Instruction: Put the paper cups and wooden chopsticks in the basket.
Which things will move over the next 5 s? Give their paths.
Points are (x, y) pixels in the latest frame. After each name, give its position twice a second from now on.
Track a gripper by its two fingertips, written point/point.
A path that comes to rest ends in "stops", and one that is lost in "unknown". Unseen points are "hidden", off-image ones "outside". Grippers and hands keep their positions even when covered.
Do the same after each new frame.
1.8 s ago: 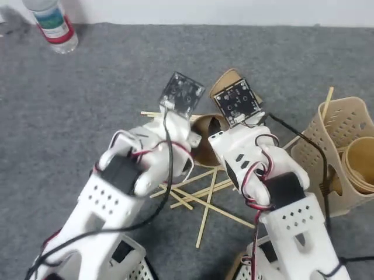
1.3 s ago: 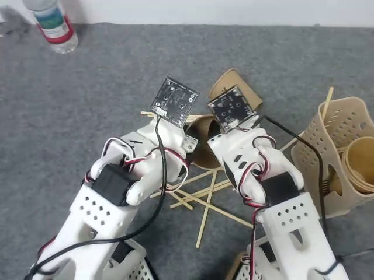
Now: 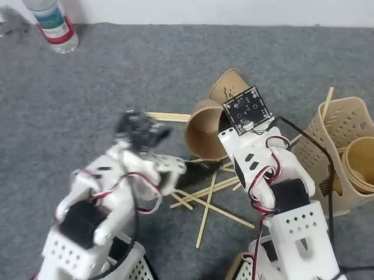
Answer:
brown paper cup: (208, 130) (216, 128) (273, 117) (347, 125) (354, 166) (365, 167) (367, 167) (366, 164) (366, 160) (364, 160) (362, 161)
left gripper: (171, 129)/(223, 164) (115, 123)/(172, 131) (94, 133)/(146, 128) (91, 137)/(141, 132) stops
right gripper: (223, 113)/(230, 111) (232, 107)/(239, 105) (294, 100)/(301, 99) (369, 100)/(373, 100) outside outside outside outside outside outside outside

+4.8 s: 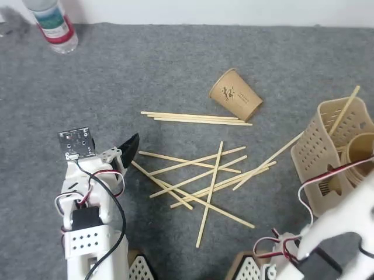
right gripper: outside outside outside outside outside outside (241, 64)/(266, 65) (230, 79)/(253, 75) (226, 88)/(246, 80) (230, 96)/(243, 86) (239, 99)/(245, 94)

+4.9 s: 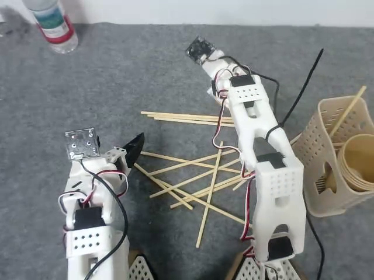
brown paper cup with logo: hidden hidden hidden (290, 121) (291, 126) (291, 131) (291, 134) hidden (359, 63) hidden hidden
right gripper: (235, 98)/(241, 93) (254, 102)/(260, 98) (272, 107)/(279, 103) (291, 111)/(297, 107) (289, 118)/(295, 115) (287, 125)/(293, 122) (289, 121)/(296, 118) (300, 101)/(307, 98) (325, 78)/(333, 75) (349, 128)/(358, 128) (356, 167)/(365, 169)

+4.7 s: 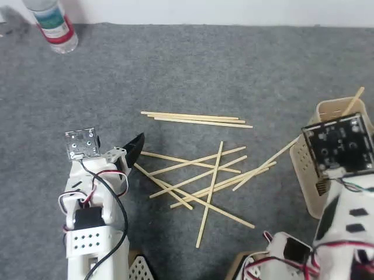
right gripper: (356, 169)/(365, 170) (356, 166)/(365, 167) (356, 163)/(365, 164) (357, 161)/(366, 163) (352, 162)/(362, 164) (345, 163)/(357, 165) (342, 164)/(354, 165) (340, 164)/(352, 165) (338, 164)/(351, 166) (335, 160)/(359, 160) (316, 155)/(342, 154)

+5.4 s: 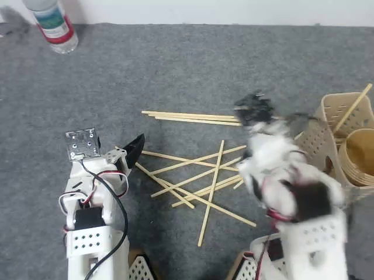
wooden chopstick: (270, 159) (270, 159) (270, 159) (270, 159) (270, 159) (269, 159) (267, 159) (266, 160) (268, 160) (270, 161) (262, 161)
right gripper: (248, 149)/(272, 146) (244, 162)/(265, 155) (239, 175)/(257, 165) (250, 173)/(269, 166) (253, 168)/(272, 162) (255, 165)/(274, 160) (256, 164)/(275, 160) (257, 164)/(274, 160) (258, 161)/(274, 157) (260, 164)/(273, 160) (259, 163)/(266, 161)

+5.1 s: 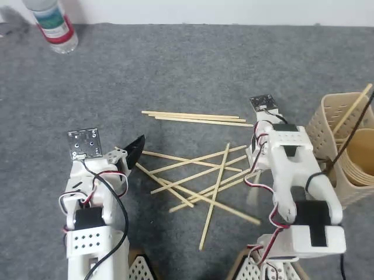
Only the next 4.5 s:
wooden chopstick: (260, 160) (258, 160) (258, 156) (289, 136) (328, 112) (359, 94) (355, 100) (351, 106) (345, 115) (330, 133)
right gripper: (258, 163)/(265, 161) (256, 162)/(261, 161) (257, 158)/(262, 157) (289, 130)/(295, 130) (330, 96)/(336, 97) (362, 70)/(370, 72) (360, 74)/(371, 77) (358, 78)/(372, 82) (337, 89)/(355, 93) (244, 132)/(266, 127)

